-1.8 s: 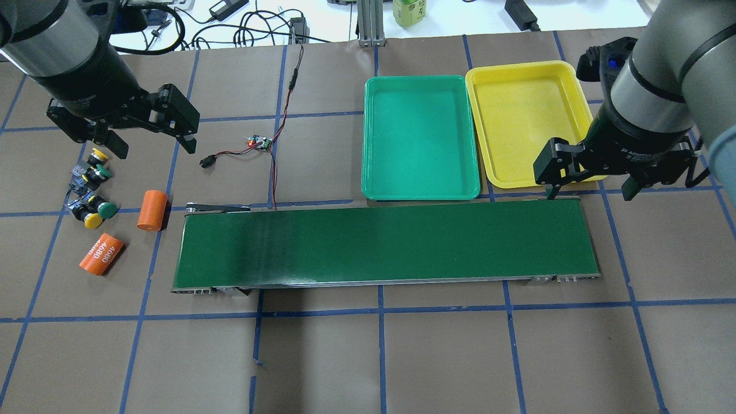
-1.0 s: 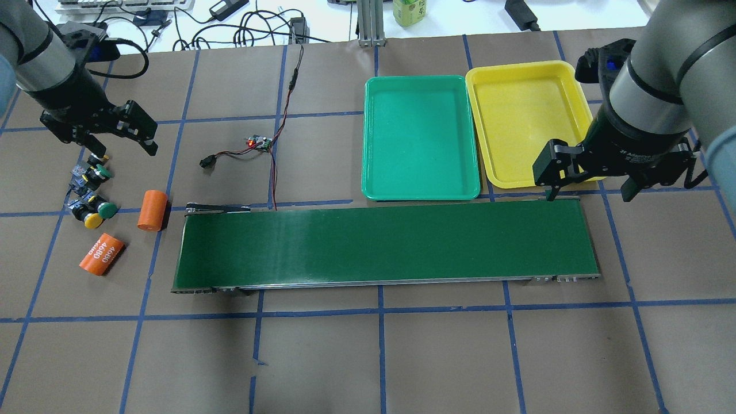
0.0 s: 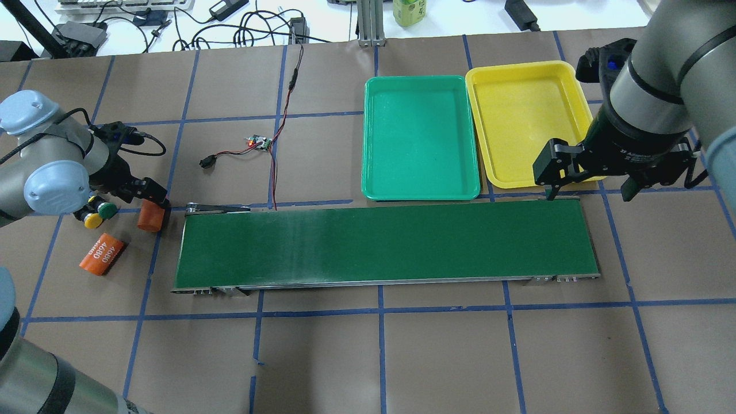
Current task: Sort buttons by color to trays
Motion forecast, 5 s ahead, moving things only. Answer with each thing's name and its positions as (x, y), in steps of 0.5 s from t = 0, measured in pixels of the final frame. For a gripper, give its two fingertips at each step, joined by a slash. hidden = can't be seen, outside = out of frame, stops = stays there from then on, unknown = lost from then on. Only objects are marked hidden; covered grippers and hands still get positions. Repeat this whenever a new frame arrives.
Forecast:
plain orange cylinder: (152, 210) (148, 210) (160, 207) (187, 222) (215, 243) (233, 243) (242, 243) (248, 243) (258, 242) (268, 241) (276, 241)
orange cylinder with white print: (101, 254) (101, 254) (101, 254) hidden hidden hidden (101, 254) (101, 254) (101, 254) (104, 247) (134, 228)
robot's left gripper: (134, 201)/(166, 206) (142, 203)/(161, 205) (154, 188)/(173, 195) (201, 217)/(212, 235) (219, 229)/(226, 251) (206, 212)/(222, 250) (107, 208)/(135, 231) (69, 240)/(99, 253) (87, 253)/(113, 264) (98, 250)/(113, 258) (113, 222)/(123, 237)
robot's right gripper: (551, 193)/(621, 195) (552, 193)/(621, 195) (551, 193)/(621, 194) (552, 194)/(621, 195) (552, 194)/(622, 195) (553, 193)/(622, 195) (553, 194)/(622, 195) (552, 193)/(622, 194) (551, 198)/(620, 199) (548, 209)/(615, 209) (546, 207)/(614, 207)

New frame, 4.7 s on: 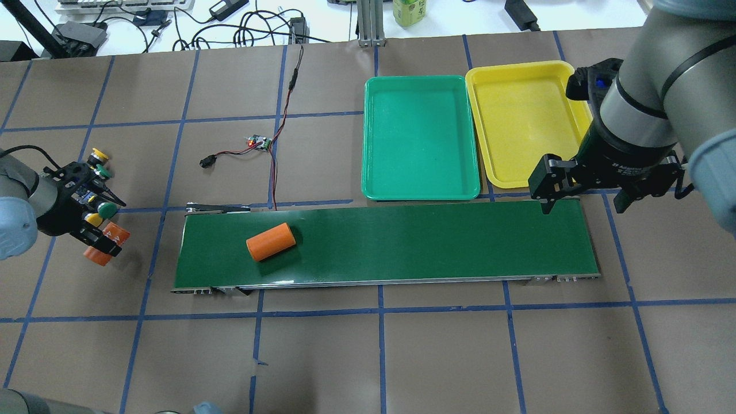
plain orange cylinder: (270, 241) (279, 241) (288, 241) (297, 240) (307, 240) (315, 240) (322, 239) (333, 239) (342, 239) (350, 239) (359, 238)
orange cylinder with white print: (106, 244) (147, 220) (200, 226) (219, 240) (229, 235) (237, 239) (245, 247) (257, 247) (265, 243) (273, 245) (282, 247)
robot's left gripper: (102, 243)/(116, 252) (130, 214)/(139, 231) (207, 221)/(212, 242) (216, 235)/(219, 257) (179, 195)/(189, 234) (116, 181)/(138, 212) (73, 190)/(104, 206) (44, 152)/(77, 166) (54, 149)/(87, 157) (65, 156)/(97, 162) (67, 157)/(98, 164)

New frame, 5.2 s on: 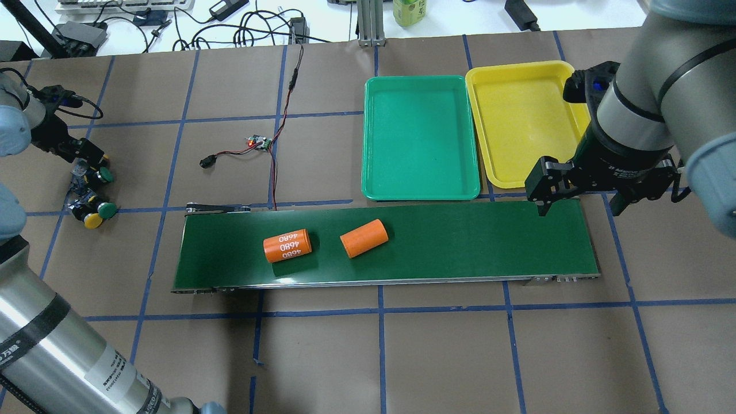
plain orange cylinder: (365, 238) (373, 238) (382, 237) (392, 237) (400, 237) (408, 236) (417, 236) (429, 236) (438, 235) (445, 235) (453, 235)
orange cylinder with white print: (287, 246) (297, 245) (305, 245) (315, 245) (323, 245) (331, 244) (340, 244) (352, 244) (361, 243) (368, 243) (376, 243)
yellow push button: (90, 163) (87, 161) (93, 148) (135, 169) (177, 219) (217, 238) (238, 245) (252, 246) (261, 246) (268, 246) (276, 246)
robot's left gripper: (71, 159)/(101, 165) (80, 162)/(96, 165) (81, 147)/(95, 152) (136, 158)/(147, 167) (172, 220)/(190, 223) (220, 241)/(240, 239) (210, 240)/(248, 235) (150, 191)/(194, 184) (93, 170)/(129, 173) (87, 169)/(115, 183) (85, 168)/(109, 186)

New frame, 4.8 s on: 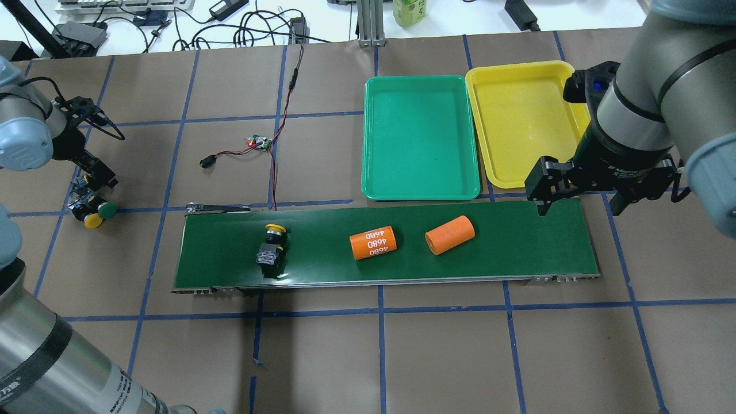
plain orange cylinder: (450, 235) (459, 234) (465, 233) (474, 233) (484, 232) (492, 232) (500, 232) (507, 231) (516, 229) (524, 229) (532, 229)
orange cylinder with white print: (373, 243) (382, 242) (388, 241) (397, 241) (407, 241) (415, 241) (422, 240) (430, 240) (441, 240) (449, 240) (456, 239)
yellow push button: (273, 246) (281, 246) (287, 245) (296, 245) (305, 245) (313, 244) (321, 244) (329, 244) (338, 244) (346, 243) (354, 243)
green push button: (93, 182) (93, 182) (94, 182) (134, 193) (173, 204) (209, 222) (242, 240) (250, 241) (261, 241) (268, 241) (276, 241)
robot's left gripper: (86, 167)/(111, 184) (85, 172)/(108, 190) (91, 176)/(101, 183) (111, 157)/(123, 161) (166, 190)/(181, 190) (227, 238)/(242, 234) (227, 237)/(250, 235) (177, 211)/(223, 204) (102, 194)/(143, 193) (68, 184)/(104, 189) (71, 182)/(104, 192)
robot's right gripper: (543, 209)/(610, 209) (543, 209)/(610, 209) (543, 209)/(610, 210) (543, 210)/(609, 211) (544, 209)/(611, 209) (544, 209)/(611, 209) (547, 207)/(615, 207) (547, 211)/(615, 211) (552, 228)/(623, 228) (552, 228)/(623, 228) (539, 225)/(609, 227)

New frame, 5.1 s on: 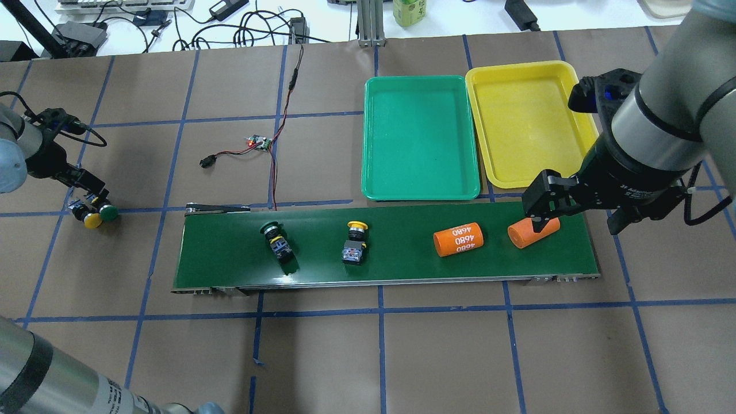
plain orange cylinder: (534, 229) (541, 228) (548, 226) (555, 223) (560, 218) (569, 216) (579, 216) (598, 213) (618, 210) (633, 208) (633, 208)
orange cylinder with white print: (458, 239) (466, 239) (474, 239) (483, 238) (491, 238) (500, 238) (509, 237) (519, 237) (529, 237) (538, 237) (546, 235)
yellow push button: (355, 243) (363, 243) (371, 242) (379, 241) (388, 241) (396, 241) (405, 240) (414, 240) (423, 240) (431, 239) (437, 238)
green push button: (277, 241) (285, 241) (292, 240) (301, 240) (310, 239) (318, 239) (327, 239) (336, 239) (345, 238) (353, 238) (361, 238)
green push button: (101, 205) (101, 205) (101, 205) (101, 205) (101, 205) (101, 205) (105, 206) (144, 210) (182, 213) (219, 221) (241, 234)
robot's left gripper: (72, 184)/(103, 194) (82, 193)/(107, 207) (87, 194)/(109, 211) (85, 192)/(107, 209) (84, 191)/(106, 208) (86, 192)/(108, 209) (91, 195)/(112, 212) (97, 183)/(119, 195) (134, 182)/(167, 184) (203, 221)/(241, 217) (220, 231)/(262, 227)
robot's right gripper: (538, 225)/(608, 227) (537, 229)/(606, 231) (534, 236)/(602, 239) (530, 237)/(597, 241) (525, 221)/(589, 224) (498, 206)/(556, 207) (462, 200)/(517, 204) (429, 207)/(480, 212) (421, 210)/(470, 216) (417, 223)/(464, 230) (418, 233)/(461, 240)

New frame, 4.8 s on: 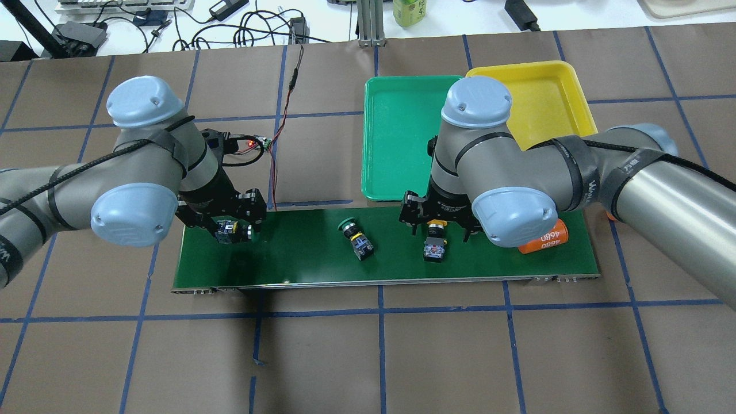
plain orange cylinder: (633, 208) (633, 208) (633, 208) (633, 208) (633, 208) (633, 208) (632, 202) (631, 192) (630, 186) hidden hidden
orange cylinder with white print: (542, 236) (552, 235) (563, 235) (571, 235) (581, 234) (595, 234) (610, 234) (624, 233) (634, 232) stops
yellow push button: (435, 239) (440, 235) (458, 213) (509, 159) (543, 139) (536, 149) (530, 154) (530, 154) (530, 154) hidden hidden
green push button: (357, 238) (367, 237) (376, 237) (385, 237) (395, 236) (403, 236) (411, 235) (418, 235) (427, 235) (437, 235) (444, 235)
green push button: (236, 232) (249, 236) (261, 238) (270, 237) (280, 237) (287, 237) (295, 237) (303, 236) (312, 236) (321, 236) (328, 235)
yellow push button: hidden hidden (85, 214) (85, 214) (85, 214) (85, 214) (85, 214) (84, 214) (92, 208) (147, 208) (207, 228)
robot's left gripper: (223, 234)/(260, 230) (198, 216)/(243, 209) (107, 189)/(150, 186) (67, 185)/(99, 198) (66, 188)/(94, 205) (68, 193)/(96, 211) (73, 197)/(99, 215) (73, 203)/(99, 221) (75, 203)/(98, 216) (131, 197)/(165, 200) (198, 236)/(235, 231)
robot's right gripper: (417, 232)/(463, 238) (425, 237)/(458, 242) (440, 217)/(460, 221) (502, 155)/(522, 160) (535, 136)/(554, 139) (534, 137)/(553, 140) (525, 134)/(567, 141) (525, 138)/(571, 145) (486, 171)/(539, 174) (465, 217)/(516, 219) (451, 225)/(499, 227)

